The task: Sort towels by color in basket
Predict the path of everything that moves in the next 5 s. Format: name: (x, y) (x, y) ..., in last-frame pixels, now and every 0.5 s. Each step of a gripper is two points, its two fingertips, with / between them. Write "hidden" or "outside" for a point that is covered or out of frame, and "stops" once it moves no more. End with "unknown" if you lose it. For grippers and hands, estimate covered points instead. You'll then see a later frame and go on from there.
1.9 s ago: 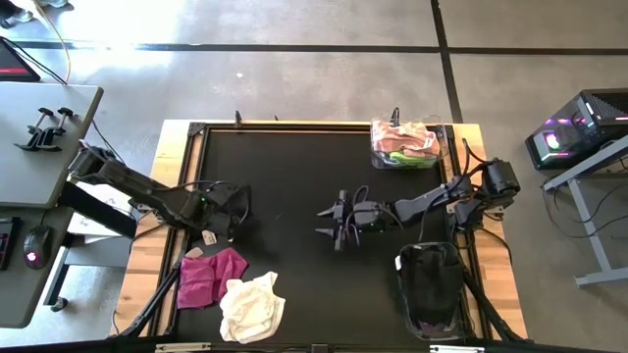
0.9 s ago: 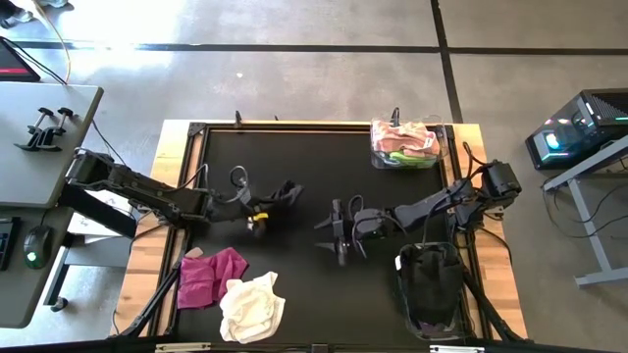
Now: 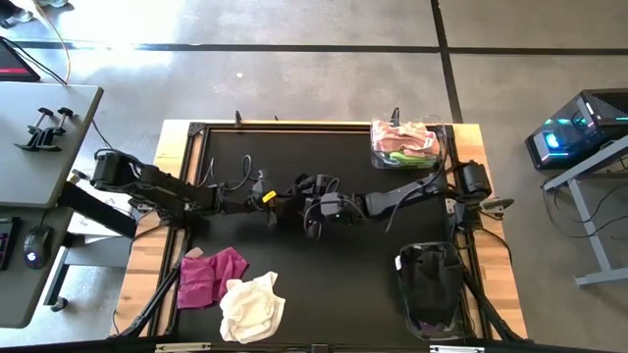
black towel with white tag: (292, 205) (294, 205) (369, 260) (409, 286) (426, 294) (426, 295) (427, 296) (428, 297) stops
left gripper: (296, 196)/(296, 200) (299, 195)/(301, 207) (298, 197)/(298, 208) (297, 204)/(296, 214) (295, 213)/(295, 224) stops
right gripper: (286, 193)/(284, 211) (289, 200)/(289, 204) (359, 251)/(361, 254) (398, 278)/(401, 281) (417, 289)/(421, 292) (418, 289)/(423, 293) (418, 289)/(426, 293) (418, 290)/(428, 294) (419, 294)/(427, 297) (418, 295)/(426, 298) (415, 287)/(424, 294)

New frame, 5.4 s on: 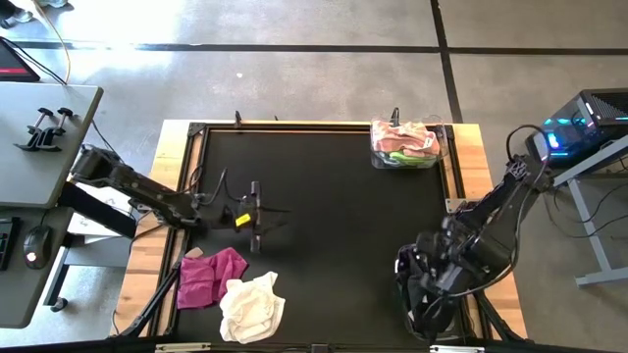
white towel: (251, 308) (251, 308) (251, 308) (251, 308) (257, 302) (281, 267) (315, 232) (333, 216) (341, 206) (351, 194) (372, 171)
left gripper: (291, 211)/(289, 223) (262, 237)/(249, 246) (251, 271)/(231, 279) (258, 302)/(244, 308) (261, 301)/(256, 304) (288, 265)/(284, 270) (318, 230)/(317, 235) (327, 209)/(326, 217) (324, 189)/(322, 202) (320, 174)/(318, 190) (315, 177)/(313, 191)
right gripper: (413, 281)/(423, 290) (360, 252)/(365, 266) (328, 233)/(329, 251) (326, 234)/(328, 253) (327, 240)/(329, 258) (333, 238)/(333, 256) (340, 229)/(337, 247) (347, 219)/(342, 234) (354, 210)/(350, 219) (362, 198)/(360, 202) (379, 175)/(376, 178)

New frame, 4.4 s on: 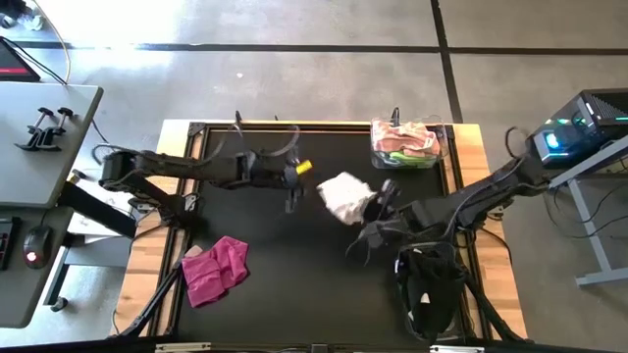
white towel: (347, 198) (368, 176) (388, 154) (400, 140) stops
left gripper: (321, 174)/(319, 190) (316, 176)/(314, 191) (312, 179)/(310, 192) (308, 182)/(307, 194) (307, 187)/(305, 199) (301, 190)/(299, 202) (296, 192)/(291, 205) (290, 195)/(283, 207) (252, 233)/(237, 240) (232, 261)/(213, 267) (222, 269)/(217, 272)
right gripper: (359, 203)/(357, 207) (375, 180)/(373, 183) (392, 156)/(388, 159) (402, 142)/(397, 145) (402, 141)/(397, 146) (402, 140)/(396, 147) (402, 139)/(395, 147) (401, 138)/(394, 148) (362, 151)/(366, 166) (345, 176)/(342, 186) (345, 179)/(342, 189)

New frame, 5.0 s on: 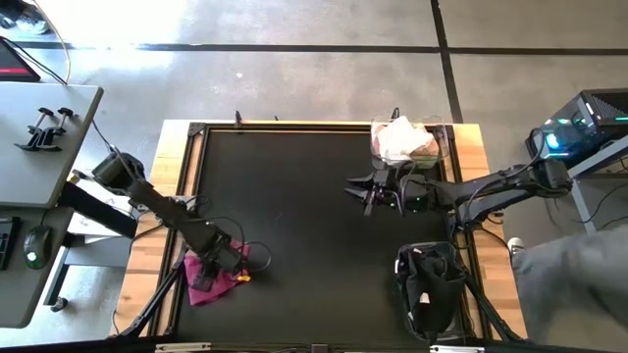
magenta towel: (215, 271) (268, 248) (310, 230) (312, 230) (319, 225) (334, 211) (374, 154) (398, 143) stops
left gripper: (222, 269)/(217, 272) (268, 244)/(265, 248) (301, 222)/(300, 228) (287, 211)/(282, 223) (277, 206)/(271, 220) (277, 205)/(272, 219) (286, 200)/(283, 213) (286, 194)/(283, 206) stops
right gripper: (345, 179)/(342, 189) (330, 197)/(329, 210) (316, 211)/(316, 227) (309, 213)/(309, 229) (309, 212)/(310, 224) (325, 202)/(324, 208) (382, 147)/(379, 152) (410, 128)/(407, 132) (410, 130)/(406, 134) (404, 135)/(399, 139) (402, 143)/(395, 147)

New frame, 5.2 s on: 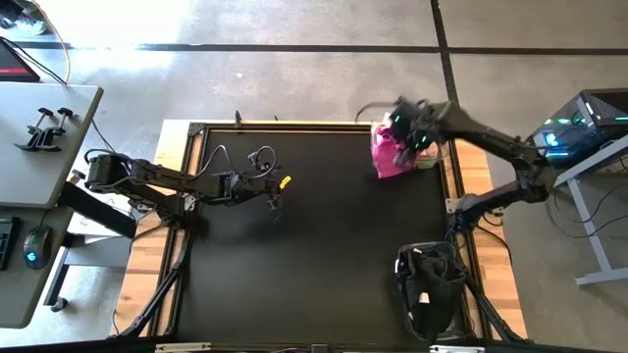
right gripper: (401, 146)/(394, 150) (395, 153)/(389, 160) (390, 161)/(384, 170) (392, 142)/(387, 149) (403, 144)/(398, 148) (407, 143)/(403, 146) (405, 139)/(400, 143) (407, 143)/(402, 147) stops

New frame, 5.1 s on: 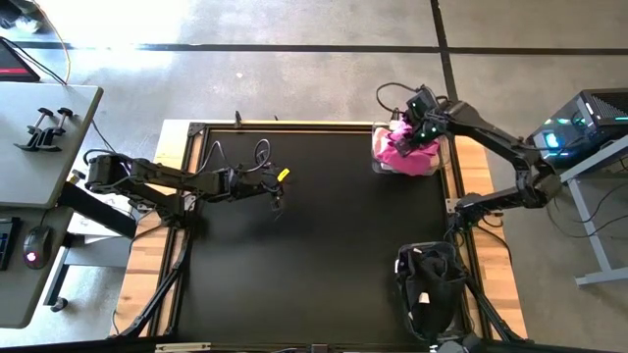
left gripper: (285, 190)/(282, 203) (285, 190)/(282, 203) (285, 185)/(282, 198) (284, 179)/(282, 192) (284, 174)/(282, 187) (282, 168)/(282, 180) (273, 160)/(277, 169) (265, 157)/(269, 166) (263, 152)/(266, 162) (257, 146)/(260, 154) (247, 154)/(250, 162)
right gripper: (408, 142)/(403, 146) (407, 141)/(402, 145) (408, 142)/(403, 146) (408, 142)/(403, 146) (405, 143)/(400, 148) (397, 153)/(393, 158) (372, 198)/(372, 205) (381, 218)/(383, 223) (392, 219)/(394, 225) (393, 208)/(395, 214) (392, 203)/(394, 209)

